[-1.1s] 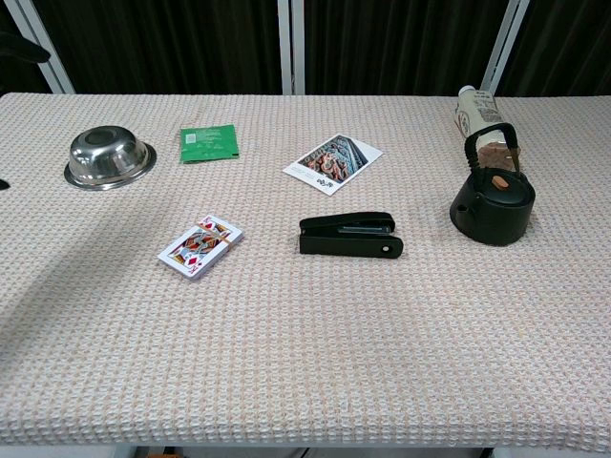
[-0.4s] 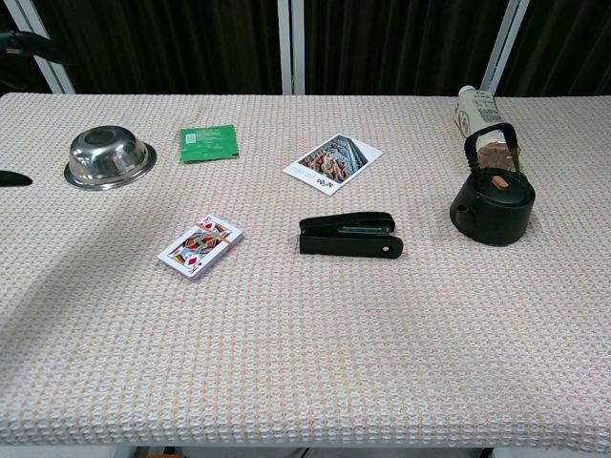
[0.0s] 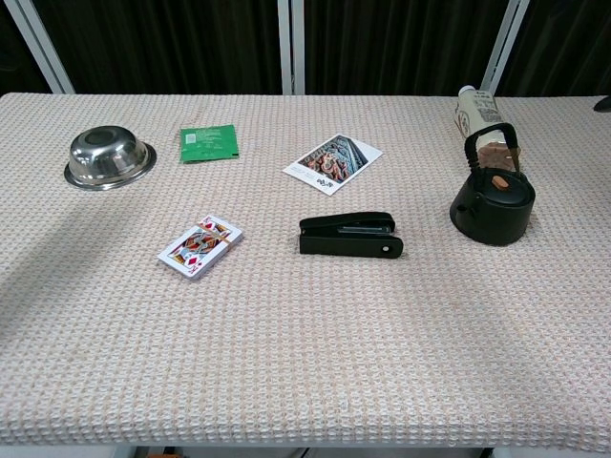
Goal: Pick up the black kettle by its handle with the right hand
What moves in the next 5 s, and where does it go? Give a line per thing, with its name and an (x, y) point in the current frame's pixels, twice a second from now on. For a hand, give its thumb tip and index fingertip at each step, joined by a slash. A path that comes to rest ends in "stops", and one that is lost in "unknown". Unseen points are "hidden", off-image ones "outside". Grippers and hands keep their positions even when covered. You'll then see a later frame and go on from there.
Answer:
right robot hand: (594, 108)/(573, 19) (522, 104)/(462, 43) (508, 143)/(478, 114) (490, 163)/(467, 139) (491, 176)/(473, 160) (495, 185)/(476, 168) (488, 187)/(475, 169) (489, 192)/(484, 170) (503, 195)/(502, 165) (511, 202)/(510, 166) (519, 210)/(516, 169)

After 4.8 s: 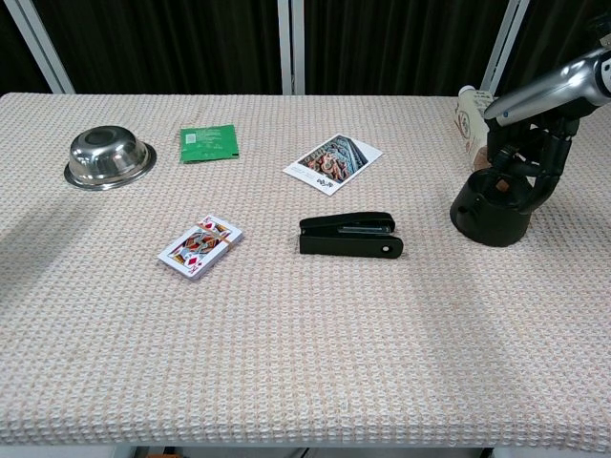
black kettle: (494, 200) (494, 202) (501, 196) (506, 156) (492, 121) (491, 114) (495, 108) (500, 105) (500, 104) (499, 107) (503, 109)
left robot hand: outside outside outside outside (5, 109)/(0, 5) (10, 115)/(3, 9) (14, 120)/(5, 12) (19, 124)/(8, 16) (21, 126)/(10, 18) (22, 129)/(11, 21) (21, 135)/(11, 26)
right robot hand: (518, 210)/(515, 170) (519, 210)/(518, 167) (511, 194)/(516, 148) (493, 156)/(512, 108) (475, 112)/(507, 65) (478, 94)/(511, 53) (481, 86)/(517, 46) (484, 84)/(518, 42) (482, 81)/(518, 46) (485, 84)/(516, 53) (494, 91)/(515, 61)

